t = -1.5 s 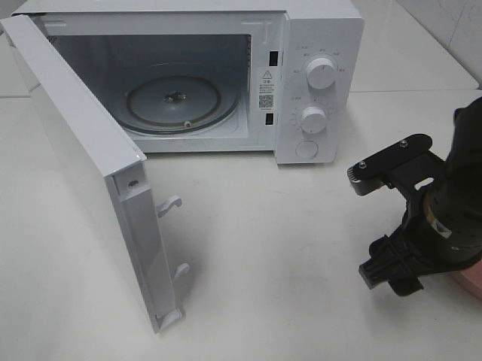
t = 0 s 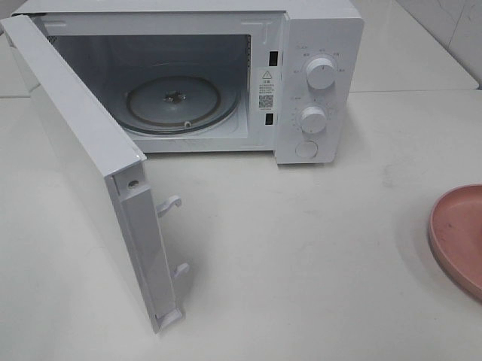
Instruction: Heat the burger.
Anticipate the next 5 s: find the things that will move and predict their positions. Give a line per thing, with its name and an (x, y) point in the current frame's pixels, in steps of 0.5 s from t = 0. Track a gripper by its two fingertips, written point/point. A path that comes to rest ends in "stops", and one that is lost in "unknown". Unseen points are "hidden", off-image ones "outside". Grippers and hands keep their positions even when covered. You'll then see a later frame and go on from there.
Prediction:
white microwave door: (92, 161) (92, 161) (92, 161) (92, 161) (92, 161) (92, 161) (92, 161) (92, 161) (92, 161) (118, 148) (150, 111)
left gripper: outside outside outside outside outside outside outside outside (14, 167)/(2, 132) (83, 171)/(71, 134) (169, 145)/(150, 113)

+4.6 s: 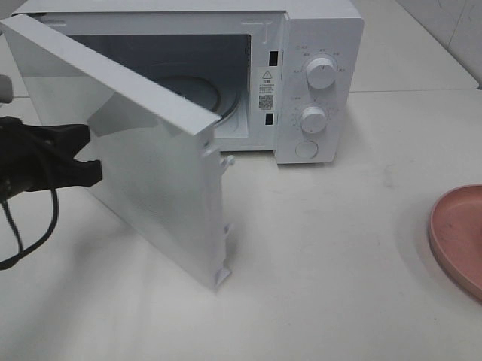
white microwave door: (125, 144) (157, 103) (157, 96) (157, 94) stops
left gripper: (100, 171)/(88, 135) (186, 138)/(166, 108) (231, 116)/(204, 89) (250, 115)/(222, 92) (270, 114)/(240, 95) (238, 146)/(213, 147) (183, 221)/(131, 210) (90, 234)/(11, 226) outside outside outside

